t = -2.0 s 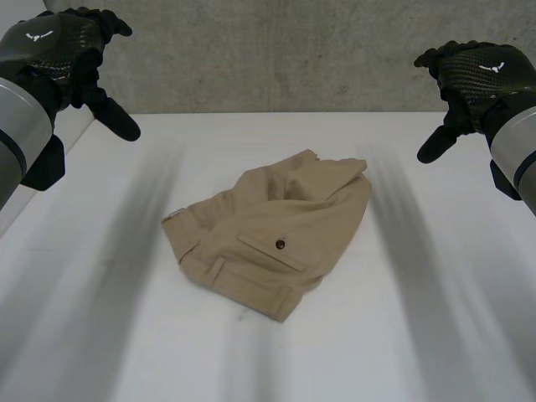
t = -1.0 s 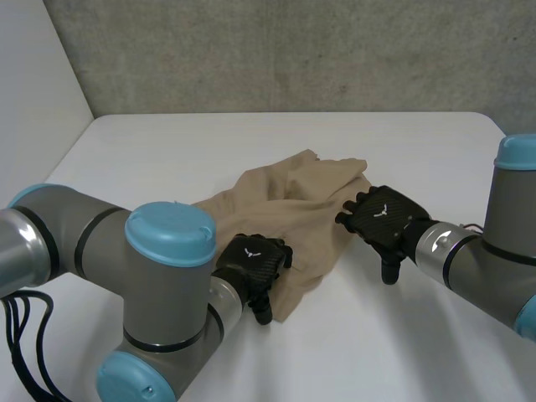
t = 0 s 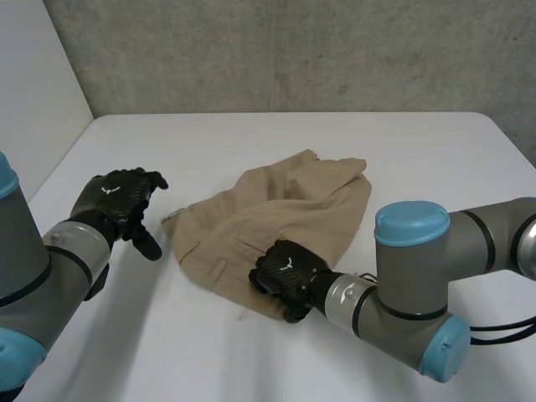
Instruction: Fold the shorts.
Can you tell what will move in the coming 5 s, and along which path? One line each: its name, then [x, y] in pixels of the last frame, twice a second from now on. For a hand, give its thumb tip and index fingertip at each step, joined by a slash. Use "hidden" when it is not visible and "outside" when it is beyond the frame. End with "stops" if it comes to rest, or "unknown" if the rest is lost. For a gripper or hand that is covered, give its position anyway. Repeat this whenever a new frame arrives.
khaki shorts: [270, 228] [266, 189] [302, 187] [364, 211] [376, 216] [373, 217] [362, 215] [349, 216] [331, 226] [322, 233] [320, 259]
left robot hand: [156, 255]/[165, 186] [145, 239]/[152, 162] [141, 234]/[147, 153] [141, 237]/[146, 155] [147, 243]/[153, 162] [161, 244]/[168, 170] [204, 223]/[207, 178] [232, 206]/[234, 184] [210, 211]/[215, 186] [210, 247]/[216, 217] [242, 322]/[255, 283]
right robot hand: [290, 317]/[259, 290] [275, 181]/[249, 152] [333, 144]/[311, 99] [439, 172]/[421, 103] [400, 191]/[389, 147] [341, 199]/[337, 184] [347, 174]/[343, 158] [360, 173]/[348, 143] [385, 241]/[341, 159] [340, 208]/[306, 143] [313, 220]/[259, 168]

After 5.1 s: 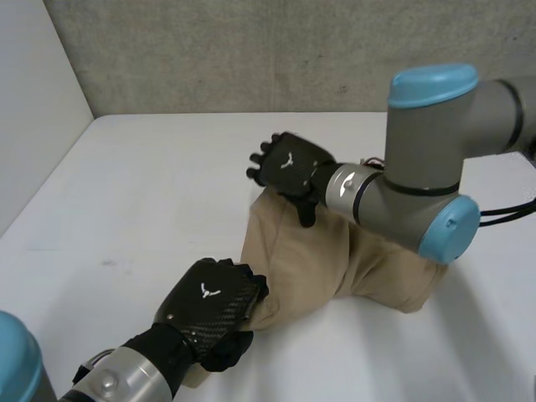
khaki shorts: [320, 265] [327, 239] [245, 128] [245, 154] [284, 217] [281, 213] stops
left robot hand: [249, 337]/[263, 296] [221, 299]/[228, 264] [105, 29]/[105, 4] outside [214, 115]/[225, 83] [212, 194]/[228, 134] [214, 278]/[230, 209] [219, 331]/[230, 278] [225, 323]/[233, 281] [222, 308]/[231, 272] [200, 286]/[211, 255]
right robot hand: [307, 223]/[250, 173] [317, 148]/[297, 128] [394, 29]/[385, 4] outside [366, 109]/[353, 82] [390, 177]/[367, 137] [398, 223]/[375, 183] [389, 227]/[373, 204] [388, 222]/[375, 205] [388, 229]/[375, 212] [386, 242]/[374, 225]

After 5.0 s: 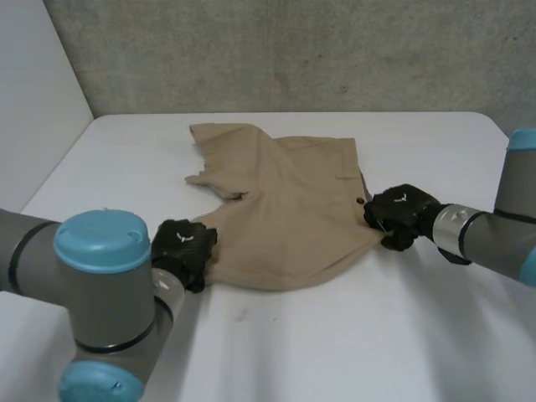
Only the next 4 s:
khaki shorts: [282, 209] [299, 252] [313, 236] [318, 212] [314, 218] stops
left robot hand: [200, 286]/[211, 255] [183, 310]/[208, 271] [214, 217]/[228, 187] [232, 171]/[243, 133] [232, 196]/[251, 122] [210, 223]/[221, 197] [194, 232]/[205, 208] [194, 236]/[204, 211] [194, 239]/[204, 214]
right robot hand: [386, 242]/[374, 225] [426, 297]/[402, 273] [422, 243]/[406, 218] [406, 208]/[392, 176] [402, 249]/[381, 190] [396, 270]/[383, 218] [399, 274]/[386, 226] [400, 276]/[386, 227] [401, 277]/[386, 229]

